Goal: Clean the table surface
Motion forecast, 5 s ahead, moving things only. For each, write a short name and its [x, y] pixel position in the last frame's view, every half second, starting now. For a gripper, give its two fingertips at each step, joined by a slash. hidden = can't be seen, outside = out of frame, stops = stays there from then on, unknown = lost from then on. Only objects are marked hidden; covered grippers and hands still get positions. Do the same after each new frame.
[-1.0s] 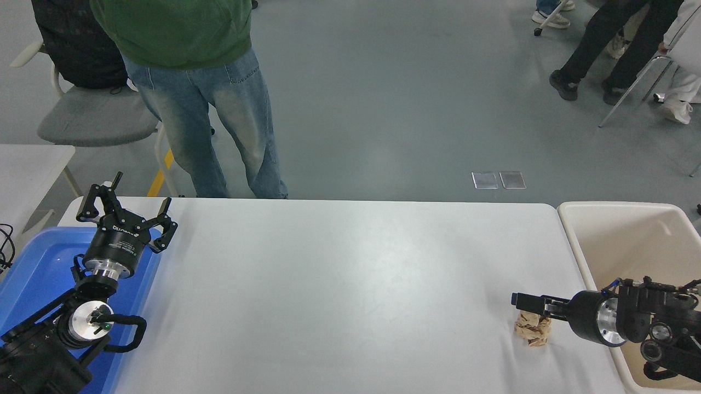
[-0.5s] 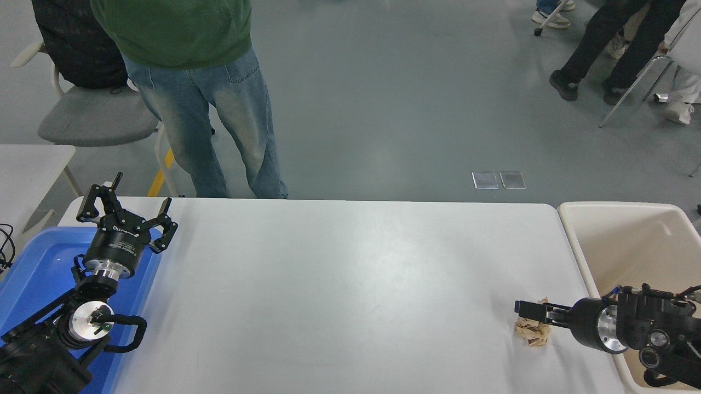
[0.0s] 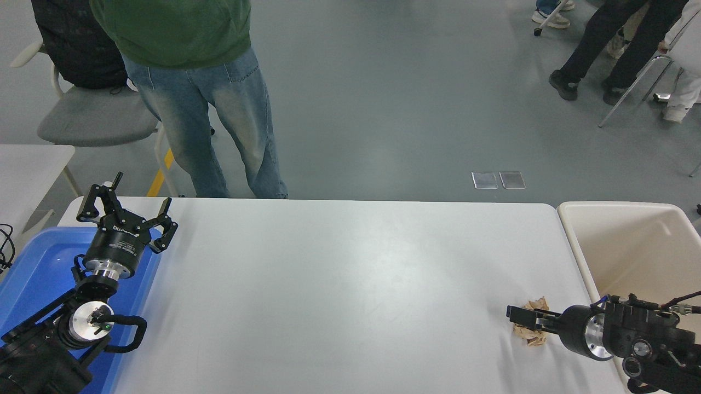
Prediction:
crumpled brown paper ball: [533, 323] [530, 322] [525, 320] [527, 320] [525, 309] [538, 294] [587, 257] [637, 214] [672, 221] [693, 235] [692, 265]
right gripper: [507, 312]/[514, 316] [503, 315]/[509, 319] [504, 325]/[509, 329] [506, 324]/[512, 324] [514, 318]/[512, 311] [531, 301]/[524, 293] [579, 262]/[571, 256] [632, 214]/[620, 211] [668, 220]/[658, 215] [687, 231]/[682, 228] [675, 250]/[681, 258]

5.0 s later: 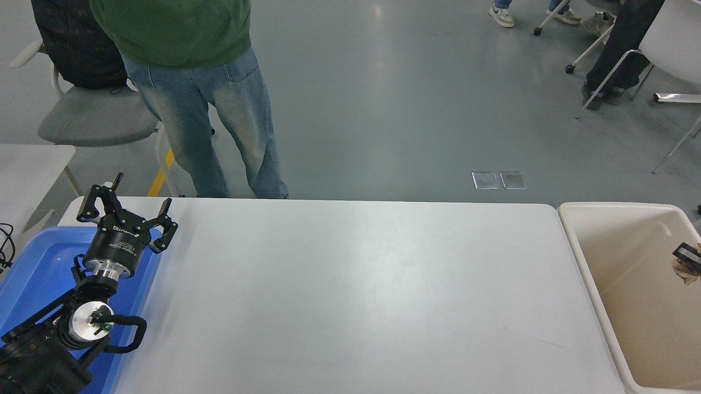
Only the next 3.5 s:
crumpled brown paper ball: [692, 264] [685, 277] [682, 277] hidden hidden hidden hidden hidden
right gripper: [676, 250]/[681, 257] [664, 258]/[671, 266] [663, 258]/[670, 268] [665, 249]/[678, 266] [673, 236]/[684, 257] [630, 245]/[648, 213] [576, 217]/[609, 178] [535, 218]/[577, 185]

